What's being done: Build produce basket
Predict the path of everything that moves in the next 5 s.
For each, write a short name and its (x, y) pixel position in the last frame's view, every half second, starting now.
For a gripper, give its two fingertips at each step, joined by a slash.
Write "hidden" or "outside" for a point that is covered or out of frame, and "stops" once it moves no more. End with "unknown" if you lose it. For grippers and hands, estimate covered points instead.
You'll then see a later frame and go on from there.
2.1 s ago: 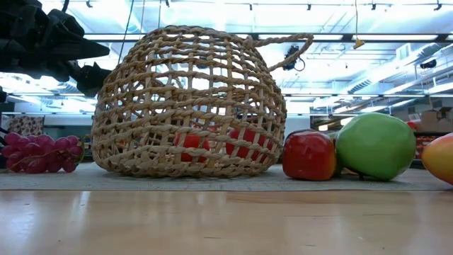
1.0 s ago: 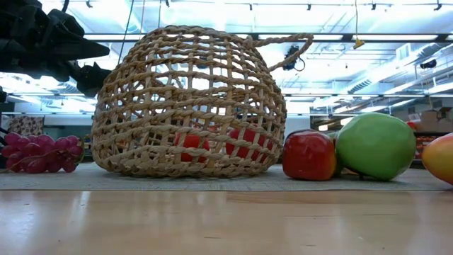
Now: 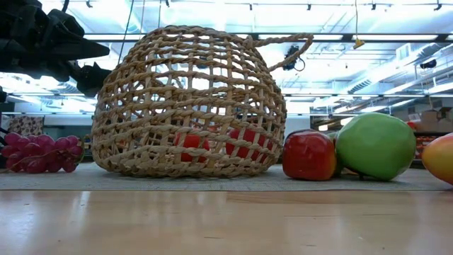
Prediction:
yellow bell pepper: hidden hidden hidden hidden (197, 60) (177, 72) (172, 88) (165, 109) (158, 130) (154, 143) (154, 144)
robot's right gripper: outside outside outside (189, 18)/(207, 27) (189, 76)/(204, 67) (172, 95)/(178, 90) (170, 100)/(176, 97) (172, 102)/(181, 97) (191, 51)/(207, 47) (250, 5)/(266, 13) outside/(290, 10)

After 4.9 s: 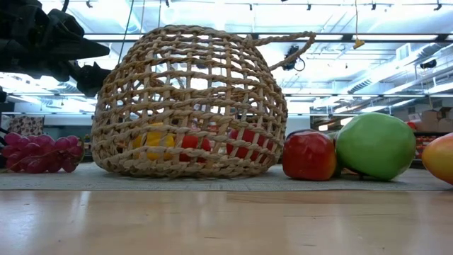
red-orange apple: (309, 156) (309, 156) (318, 155) (322, 155) hidden hidden hidden hidden hidden hidden (248, 0)
large green apple: (376, 146) (376, 146) (388, 147) (396, 148) stops
robot's right gripper: outside/(282, 1) (305, 72)/(306, 83) (288, 152)/(297, 150) (303, 175)/(307, 166) (285, 124)/(290, 128) outside outside outside outside outside/(243, 2) outside/(243, 7)

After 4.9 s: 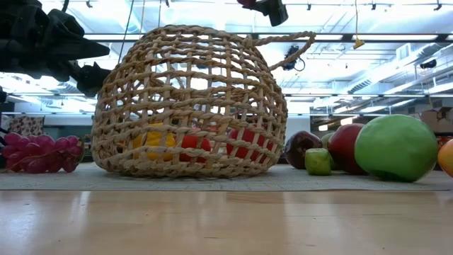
red-orange apple: (248, 0) (248, 0) (243, 3) (236, 86) (232, 140) stops
robot's right gripper: outside/(242, 6) outside/(240, 0) outside/(234, 5) outside outside (252, 25)/(269, 18) (237, 41)/(250, 44) (264, 44)/(273, 50) (297, 18)/(306, 33) (338, 14)/(345, 35) (369, 80)/(345, 83)

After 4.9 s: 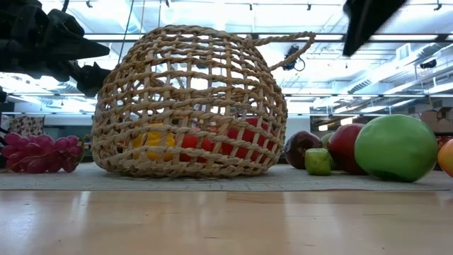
large green apple: (396, 148) (396, 148) (396, 148) (398, 148) (402, 148) (403, 149) (408, 149) (413, 149) stops
robot's right gripper: (362, 50)/(347, 61) (345, 115)/(307, 105) (336, 148)/(290, 138) (352, 133)/(308, 125) (346, 130)/(307, 114) (340, 150)/(300, 132) (337, 162)/(299, 147) (324, 152)/(290, 136) (346, 103)/(317, 94) (391, 90)/(359, 88) (409, 100)/(396, 103)

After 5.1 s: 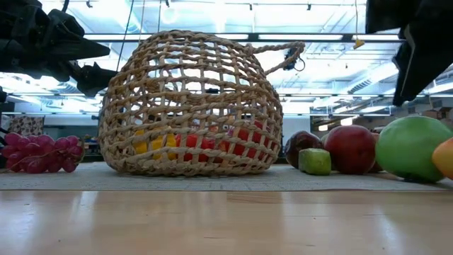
large green apple: (415, 149) (414, 150) (411, 151) (410, 150) (410, 144) (409, 138) (406, 131) (391, 119) (368, 93) (352, 75) (344, 68)
robot's right gripper: (407, 99)/(398, 108) (410, 141)/(406, 151) (410, 145)/(404, 157) (410, 146)/(403, 156) (410, 146)/(403, 156) (409, 145)/(403, 156) (394, 117)/(391, 138) (386, 110)/(385, 133) (371, 93)/(368, 122) (339, 45)/(335, 82) (338, 45)/(335, 81)

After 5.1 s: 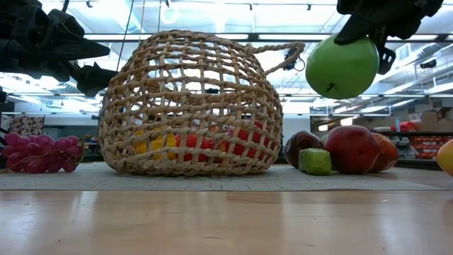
large green apple: (342, 66) (342, 66) (339, 61) (327, 24) hidden hidden hidden hidden hidden hidden (271, 0)
robot's right gripper: (338, 45)/(335, 81) (338, 44)/(335, 81) (335, 40)/(332, 78) outside/(316, 39) outside outside outside outside outside outside outside

